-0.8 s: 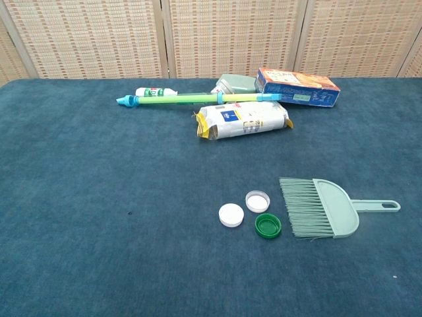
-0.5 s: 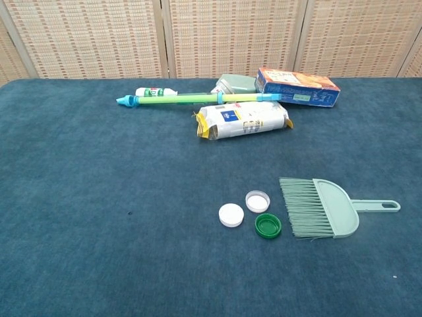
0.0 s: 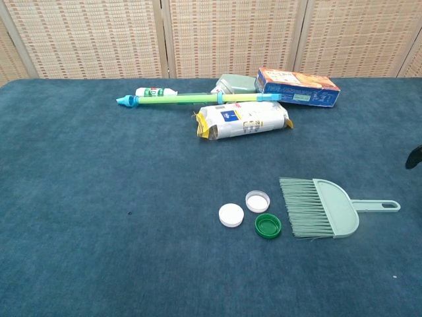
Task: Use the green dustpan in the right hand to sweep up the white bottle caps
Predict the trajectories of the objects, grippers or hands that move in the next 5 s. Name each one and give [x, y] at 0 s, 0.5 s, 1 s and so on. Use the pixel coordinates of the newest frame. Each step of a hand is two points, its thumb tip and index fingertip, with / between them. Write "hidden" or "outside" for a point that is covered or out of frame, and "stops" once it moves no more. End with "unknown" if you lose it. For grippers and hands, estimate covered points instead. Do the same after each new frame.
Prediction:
green hand brush: [326, 207] [326, 207] [327, 208] [323, 206] [318, 197] [294, 177] [240, 181] [233, 192] [277, 182] [345, 167] [379, 150]
white bottle cap: [231, 215] [231, 215] [231, 215] [231, 215] [231, 215] [231, 215] [231, 215] hidden hidden hidden [380, 172]
green bottle cap: [268, 226] [268, 226] [268, 226] [268, 226] [268, 226] [268, 226] [268, 226] [268, 226] [293, 222] [316, 220] [320, 221]
right robot hand: [421, 211]/[407, 166] [376, 216]/[358, 193] [370, 215]/[358, 198] [367, 213]/[356, 197] [364, 199]/[353, 183] [343, 166]/[328, 150] [284, 157]/[264, 143] [270, 166]/[249, 154] [313, 159]/[293, 148] [386, 145]/[366, 134] [421, 130]/[407, 116]

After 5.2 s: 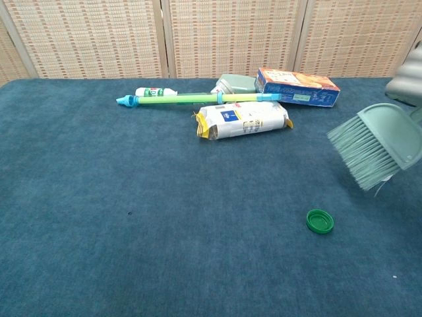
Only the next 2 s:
green hand brush: [380, 142] [326, 192] [355, 187] [400, 154] [376, 156]
green bottle cap: [320, 221] hidden hidden [404, 180] [407, 181]
right robot hand: [421, 123]/[413, 108] [374, 158]/[351, 150] [394, 162]/[374, 149] [417, 132]/[414, 120] [421, 153]/[410, 137]

